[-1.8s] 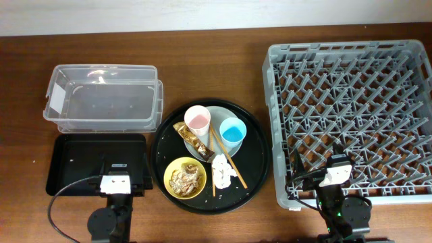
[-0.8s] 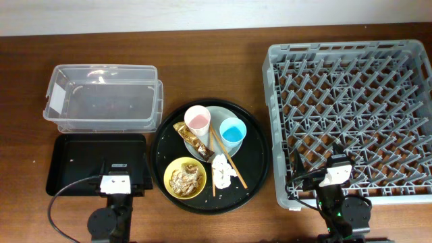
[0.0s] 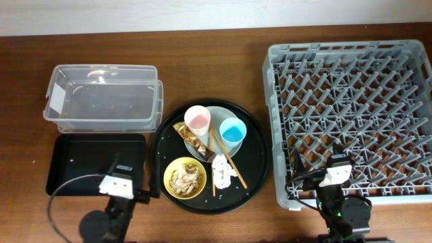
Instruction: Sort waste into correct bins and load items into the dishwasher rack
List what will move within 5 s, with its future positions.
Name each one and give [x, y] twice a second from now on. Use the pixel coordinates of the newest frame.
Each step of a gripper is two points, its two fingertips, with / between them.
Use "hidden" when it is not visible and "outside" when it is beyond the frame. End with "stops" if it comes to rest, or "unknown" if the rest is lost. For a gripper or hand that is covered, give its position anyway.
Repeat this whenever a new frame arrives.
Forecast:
gold wrapper: [194, 141] [194, 141] [193, 142] [193, 142] [187, 140] [159, 127] [131, 114] [108, 105] [104, 104] stops
robot's left gripper: [119, 153]/[156, 160] [149, 122]/[173, 126] [173, 139]/[183, 137] [180, 138]/[189, 134] [183, 136]/[183, 136] [164, 139]/[164, 139] [113, 116]/[113, 116] [94, 102]/[114, 86] [173, 162]/[182, 162] [193, 187]/[202, 188] [185, 180]/[192, 182]

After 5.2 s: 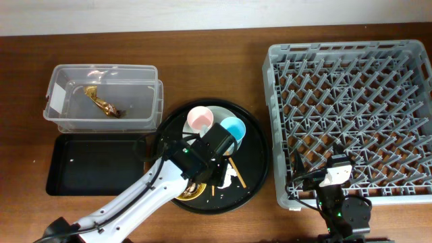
gold wrapper: [103, 103] [103, 103] [103, 103] [103, 103] [103, 103] hidden hidden hidden [116, 99] stops
crumpled white napkin: [223, 171] [223, 172] [223, 173] [222, 174] [185, 140] [128, 103] hidden [138, 100] [140, 97] stops
robot's left gripper: [196, 168]/[219, 173] [207, 159]/[229, 168] [211, 159]/[225, 165] [219, 165]/[219, 165] [175, 116]/[175, 116] [102, 100]/[133, 85] [111, 91]/[128, 83] [111, 96]/[140, 84] [182, 176]/[192, 177] [194, 180]/[203, 181] [197, 183]/[206, 184]

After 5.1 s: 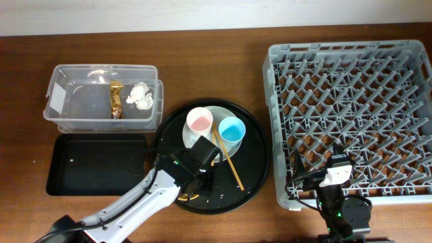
yellow bowl: [186, 179] [184, 178] [181, 177] [179, 176] [178, 176] [146, 160] [115, 146] [95, 138] [97, 136] [105, 135] [135, 140]
food scraps: hidden hidden hidden hidden hidden [129, 154] [116, 158] [99, 164] stops
robot's left gripper: [198, 182]/[207, 184] [199, 184]/[207, 185] [187, 184]/[196, 186] [190, 186]/[195, 186] [194, 184]/[194, 184] [174, 155]/[174, 155] [106, 125]/[106, 125] [90, 136]/[90, 136] [90, 137]/[90, 137] [91, 137]/[91, 137] [135, 132]/[135, 132]

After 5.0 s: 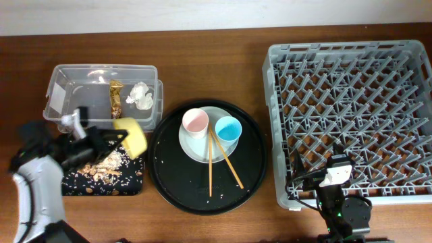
yellow bowl: [131, 138] [171, 164] [171, 171] [176, 173] stops
wooden chopstick: [225, 158] [225, 158] [225, 158] [225, 158] [225, 157] [225, 157] [225, 156] [225, 157] [224, 155] [245, 137] [275, 114]
robot's left gripper: [127, 133]/[127, 133] [189, 169]/[189, 169] [183, 171]/[188, 171] [185, 133]/[201, 134] [90, 124]/[122, 109] [117, 134]/[145, 125] [118, 134]/[146, 125] [118, 135]/[146, 126] [115, 136]/[144, 127] [115, 137]/[144, 128] [117, 139]/[145, 131]
robot's right gripper: [297, 150]/[332, 145] [297, 150]/[332, 145] [297, 150]/[332, 145] [299, 152]/[335, 145] [256, 161]/[270, 154] [230, 174]/[243, 166] [227, 175]/[239, 167] [232, 177]/[238, 173] [235, 174]/[235, 174] [228, 151]/[229, 151] [298, 114]/[299, 114]

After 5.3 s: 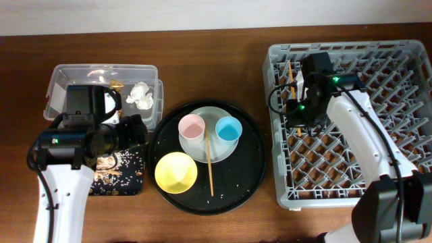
wooden chopstick: [209, 161] [209, 161] [209, 161] [209, 161] [209, 161] [209, 161] [213, 144] [239, 121] [270, 121] [284, 125] [284, 125]
robot's left gripper: [117, 138]/[145, 129] [117, 138]/[145, 129] [117, 138]/[145, 129] [117, 138]/[145, 129] [117, 139]/[145, 130] [117, 140]/[145, 131] [117, 140]/[145, 131] [117, 140]/[145, 132] [117, 140]/[145, 131] [118, 139]/[146, 130] [174, 123]/[193, 120]
robot's right gripper: [295, 122]/[296, 122] [287, 131]/[296, 131] [273, 120]/[295, 121] [263, 141]/[263, 141] [207, 174]/[212, 173] [208, 174]/[215, 173] [212, 174]/[212, 174] [232, 138]/[232, 138] [286, 125]/[286, 124] [281, 128]/[290, 127] [280, 127]/[290, 126]

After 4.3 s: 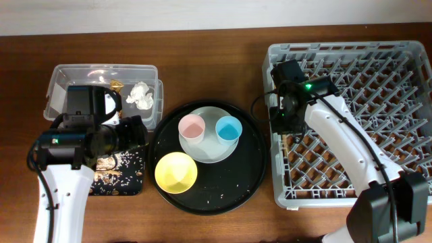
pink cup: [192, 128] [192, 128] [192, 128] [193, 130] [194, 101] [201, 94] [209, 95] [218, 95] [219, 94] [237, 83] [295, 61]
robot's left gripper: [117, 139]/[145, 130] [145, 118]/[168, 111] [179, 128]/[189, 126] [179, 132]/[184, 131] [179, 115]/[179, 115] [192, 91]/[192, 91] [195, 84]/[195, 84] [208, 90]/[208, 90] [206, 101]/[207, 102] [165, 86]/[174, 87] [163, 110]/[174, 110]
robot's right gripper: [282, 128]/[289, 127] [280, 127]/[290, 126] [280, 127]/[290, 126] [280, 127]/[290, 126] [297, 93]/[330, 92] [246, 122]/[252, 92] [233, 125]/[231, 90] [228, 113]/[226, 94] [226, 107]/[225, 89] [244, 88]/[246, 73] [293, 58]/[310, 55]

